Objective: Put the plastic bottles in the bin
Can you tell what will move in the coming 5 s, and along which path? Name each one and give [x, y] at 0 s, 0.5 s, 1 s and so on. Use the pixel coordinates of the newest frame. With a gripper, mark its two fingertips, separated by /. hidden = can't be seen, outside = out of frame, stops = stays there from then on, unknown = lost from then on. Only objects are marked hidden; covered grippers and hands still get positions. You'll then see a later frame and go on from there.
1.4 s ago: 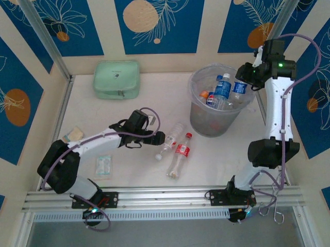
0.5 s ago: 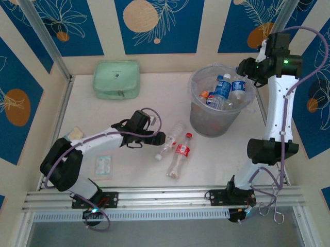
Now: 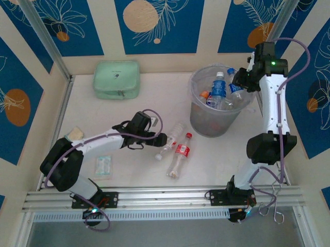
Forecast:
clear bottle with red-and-white label and white cap: [171, 140] [170, 138] [170, 135] [170, 132] [165, 111] [166, 99] [173, 94] [185, 93] [197, 92] [207, 92] [207, 90]
robot's left gripper: [150, 138]/[165, 140] [153, 141]/[167, 145] [158, 145]/[171, 148] [159, 141]/[168, 143] [152, 120]/[160, 123] [158, 118]/[165, 121] [156, 117]/[169, 123] [157, 121]/[171, 127] [162, 126]/[176, 131] [167, 131]/[180, 134] [167, 131]/[180, 135]
robot's right gripper: [237, 84]/[245, 86] [231, 77]/[242, 81] [211, 95]/[220, 98] [207, 96]/[214, 100] [185, 95]/[194, 99] [171, 92]/[179, 95] [179, 76]/[186, 78] [226, 55]/[234, 57] [216, 69]/[224, 70] [208, 78]/[214, 79] [207, 78]/[213, 80]

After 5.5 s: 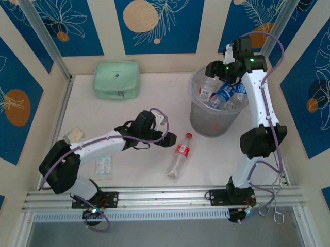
red-label cola bottle with red cap: [179, 156] [180, 156] [178, 153] [174, 148] [156, 112] [165, 110] [184, 94] [213, 76] [216, 79] [213, 83] [215, 83]
robot's left gripper: [161, 134]/[175, 139] [164, 148]/[178, 156] [168, 158]/[181, 166] [166, 155]/[173, 159] [150, 125]/[157, 128] [160, 122]/[167, 125] [156, 114]/[172, 121] [152, 118]/[168, 120] [154, 119]/[170, 121] stops
robot's right gripper: [208, 74]/[220, 78] [215, 68]/[230, 72] [214, 77]/[227, 81] [212, 83]/[224, 87] [181, 90]/[189, 91] [163, 91]/[171, 92] [172, 80]/[176, 81] [243, 51]/[247, 53] [230, 58]/[234, 61] [222, 66]/[227, 68] [222, 66]/[232, 70]

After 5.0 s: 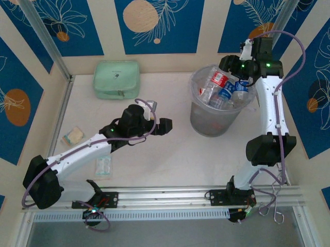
translucent gray bin: [219, 100] [218, 100] [213, 100] [205, 103] [194, 104] [195, 104] [194, 104] [189, 103] [180, 102] [172, 101] [170, 101]
blue-label bottle with blue cap: [240, 90] [239, 89] [232, 89] [221, 93] [209, 85] [209, 84] [209, 83] [203, 81] [194, 80] [185, 79] [183, 78]
blue-label bottle with white cap: [223, 95] [223, 94] [219, 94] [213, 96] [203, 95] [203, 94] [201, 93] [196, 93] [188, 92] [180, 91] [177, 91]
clear bottle with red-and-white label and white cap: [208, 87] [207, 87] [201, 88] [193, 93] [179, 97] [179, 96] [178, 96] [173, 95] [165, 94] [156, 94] [154, 94]
red-label cola bottle with red cap: [215, 83] [215, 83] [210, 83] [202, 87] [191, 90] [192, 89] [191, 88] [186, 87] [177, 86] [168, 85] [166, 85]
robot's left gripper: [156, 120]/[171, 122] [156, 122]/[171, 124] [155, 120]/[170, 122] [157, 114]/[171, 115] [150, 98]/[164, 97] [144, 96]/[159, 94] [123, 99]/[141, 99] [92, 116]/[113, 114] [80, 131]/[100, 125] [86, 128]/[105, 124] [93, 119]/[111, 118]
robot's right gripper: [222, 66]/[231, 70] [222, 63]/[235, 67] [218, 67]/[224, 68] [207, 74]/[212, 74] [189, 75]/[194, 74] [193, 70]/[204, 71] [223, 82]/[235, 87] [207, 87]/[216, 91] [193, 80]/[204, 85] [212, 107]/[228, 111] [211, 115]/[227, 116]

